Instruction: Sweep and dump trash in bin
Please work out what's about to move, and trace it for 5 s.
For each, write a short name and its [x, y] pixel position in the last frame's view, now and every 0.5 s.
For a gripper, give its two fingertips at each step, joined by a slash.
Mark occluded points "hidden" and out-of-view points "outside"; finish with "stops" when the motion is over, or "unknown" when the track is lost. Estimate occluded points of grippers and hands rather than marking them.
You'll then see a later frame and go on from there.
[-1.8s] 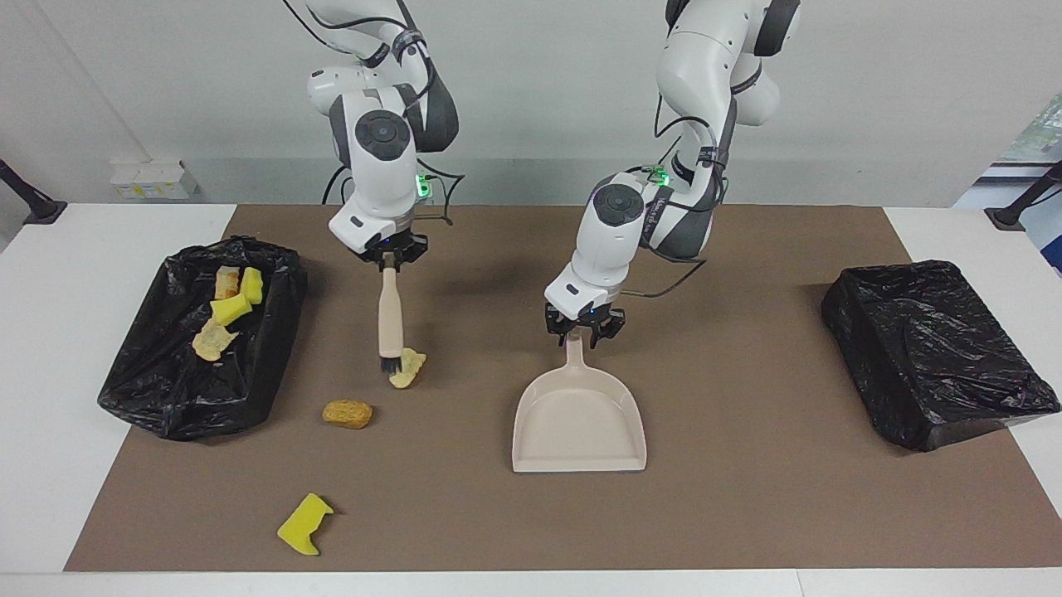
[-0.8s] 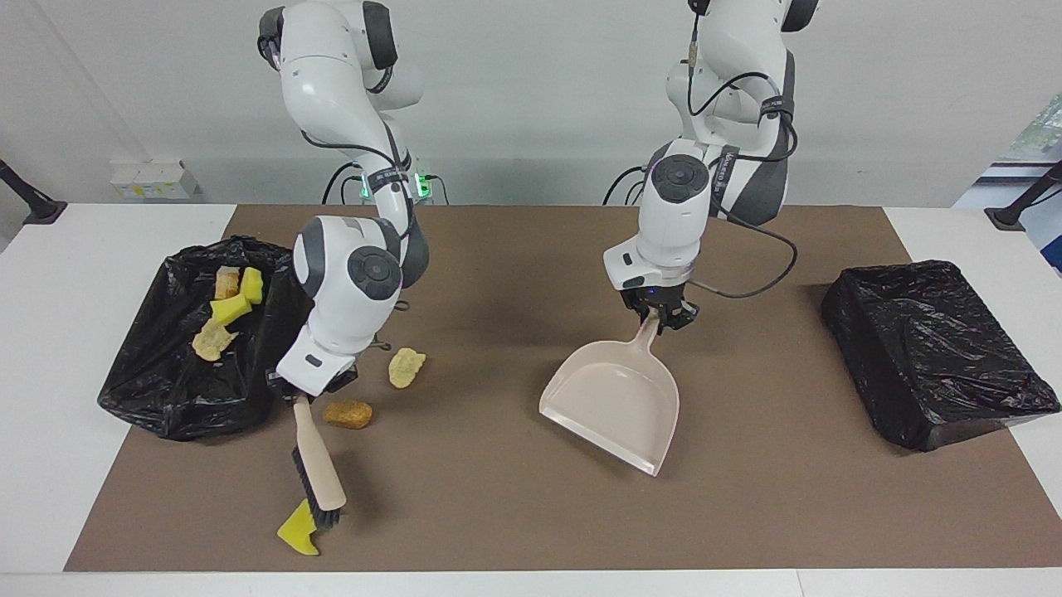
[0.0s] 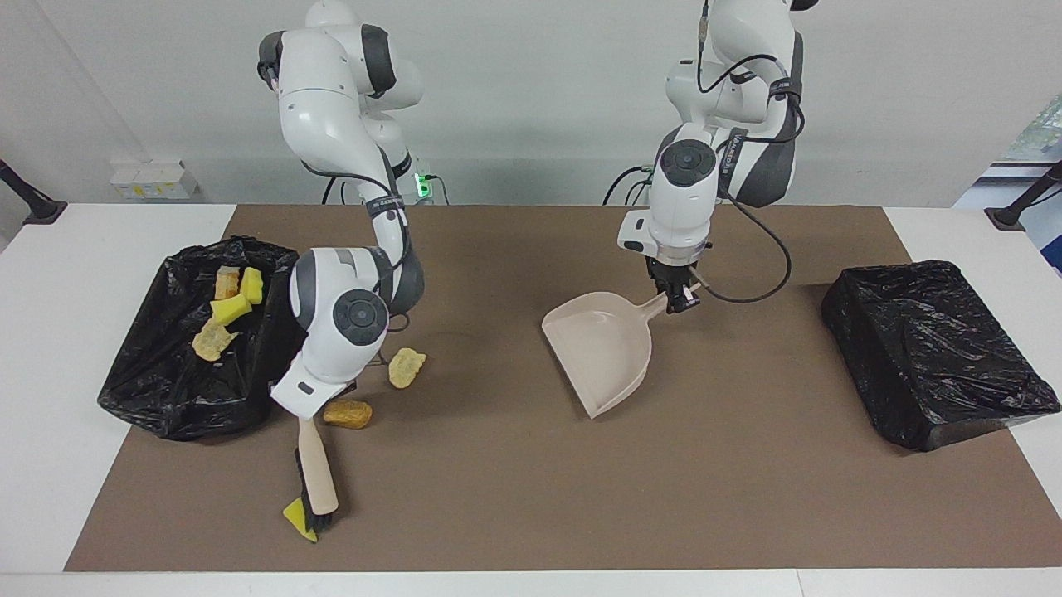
beige hand brush: [315, 469] [372, 408] [359, 376] [360, 367] [410, 350] [450, 334] [426, 327] [367, 337] [409, 339] [386, 346] [326, 357]
beige dustpan: [602, 347] [573, 340] [573, 338] stops
yellow sponge scrap: [305, 517] [375, 444] [369, 419] [370, 409] [417, 392] [457, 375] [430, 371] [342, 393] stops
golden-brown nugget: [347, 413] [384, 384] [383, 370] [383, 368] [407, 365] [425, 363] [425, 363] [425, 363] [439, 363] [451, 363] [451, 363]
pale bread piece: [407, 366] [411, 363] [416, 358] [417, 358] [450, 350] [485, 343] [506, 342] stops
robot's left gripper: [663, 300]/[671, 312] [635, 300]/[641, 311] [633, 296]/[640, 307] stops
robot's right gripper: [295, 405]/[309, 403] [354, 350]/[368, 348] [348, 318]/[362, 316] [347, 318]/[361, 316] [388, 305]/[400, 303] [455, 290]/[466, 288] [414, 273]/[426, 270] [364, 289]/[377, 289] [423, 293]/[435, 293] [396, 292]/[408, 291] [314, 300]/[327, 301]

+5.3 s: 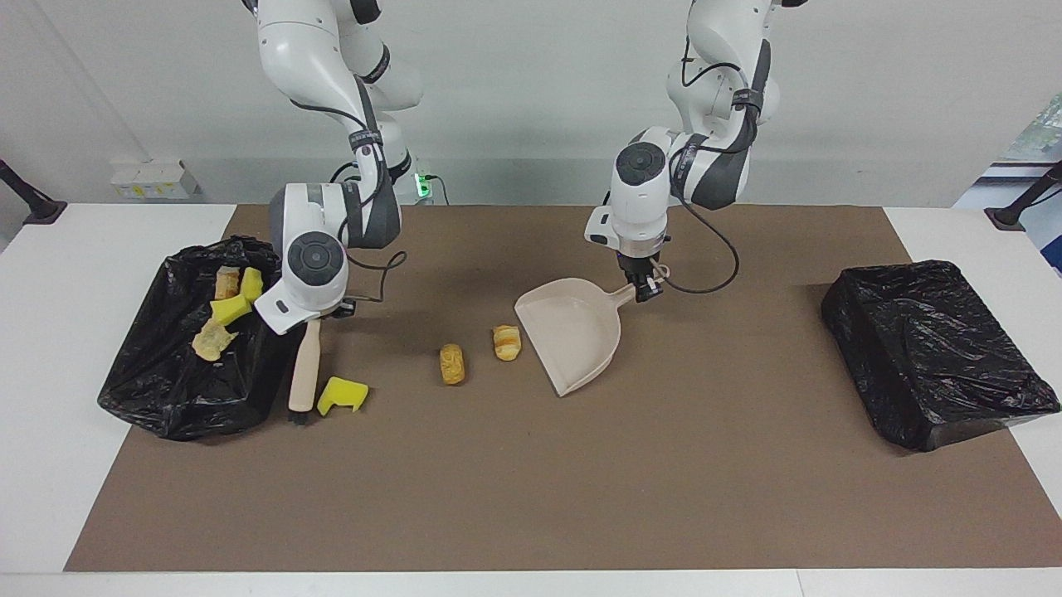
beige hand brush: [305, 365] [341, 373] [421, 364] [512, 338] [540, 323] [498, 318] [514, 288] [553, 255] stops
beige dustpan: [571, 332] [572, 332] [573, 332] [573, 332] [575, 332] [595, 334] [655, 332] [762, 312] [887, 284] [961, 274] [989, 278]
yellow sponge scrap: [342, 395] [368, 390] [448, 382] [554, 364] [589, 351] [596, 357] [654, 357] [766, 336] [901, 306] [976, 294] [978, 305]
golden-brown nugget: [451, 363] [451, 363] [472, 355] [547, 339] [587, 318] [607, 323] [666, 323] [775, 300] [895, 269] [963, 258] [956, 274]
pale bread piece: [506, 342] [506, 342] [506, 342] [542, 326] [567, 307] [587, 310] [645, 308] [745, 287] [857, 260] [921, 253] [923, 264]
robot's left gripper: [633, 290]/[640, 301] [633, 291]/[641, 301] [634, 291]/[641, 301] [635, 291]/[642, 301] [635, 292]/[642, 303] [656, 304]/[661, 316] [726, 310]/[731, 323] [834, 285]/[843, 298] [970, 241]/[984, 253] [1056, 215]/outside outside
robot's right gripper: [309, 313]/[322, 315] [344, 322]/[356, 324] [421, 315]/[433, 315] [491, 297]/[502, 294] [518, 287]/[528, 281] [469, 278]/[481, 273] [500, 244]/[511, 241] [544, 216]/[555, 215] [549, 218]/[560, 218] [530, 225]/[571, 224] [460, 261]/[507, 259]

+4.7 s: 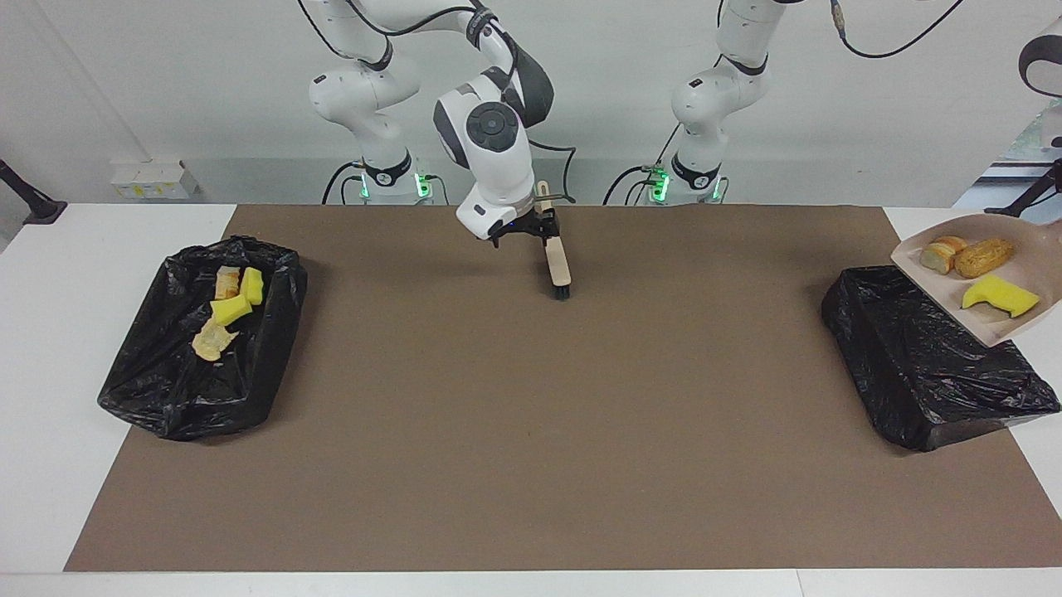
beige dustpan: [987, 275] [990, 281] [999, 280] [1008, 265] [883, 295] [722, 338] [626, 385] [607, 409] [596, 408] [586, 405] [570, 398]
yellow sponge scrap: [999, 295] [958, 315] [931, 332] [941, 340] stops
golden-brown nugget: [984, 257] [930, 290] [892, 319] [899, 332] stops
pale bread piece: [943, 254] [905, 275] [876, 290] stops
robot's left gripper: outside outside outside outside [980, 258]/[987, 273] [800, 308]/[805, 322] [673, 334]/[684, 345] [616, 332]/[631, 338] [591, 331]/[607, 333] [576, 331]/[591, 333] [568, 328]/[582, 329]
robot's right gripper: [501, 244]/[545, 242] [410, 278]/[460, 276] [290, 287]/[346, 292] [217, 243]/[273, 251] [226, 224]/[283, 232] [233, 228]/[292, 232] stops

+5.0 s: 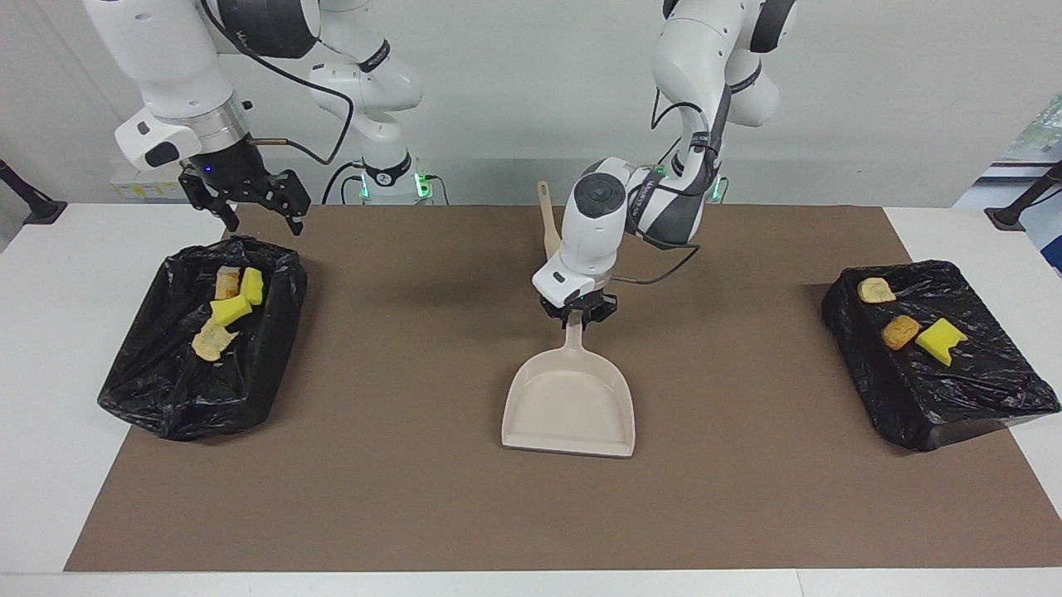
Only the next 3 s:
robot's left gripper: [565, 327]/[581, 328] [570, 327]/[616, 329] [665, 343]/[710, 338] [734, 297]/[779, 298] [793, 265]/[844, 270] [857, 222]/[918, 226] [855, 220]/[916, 224]

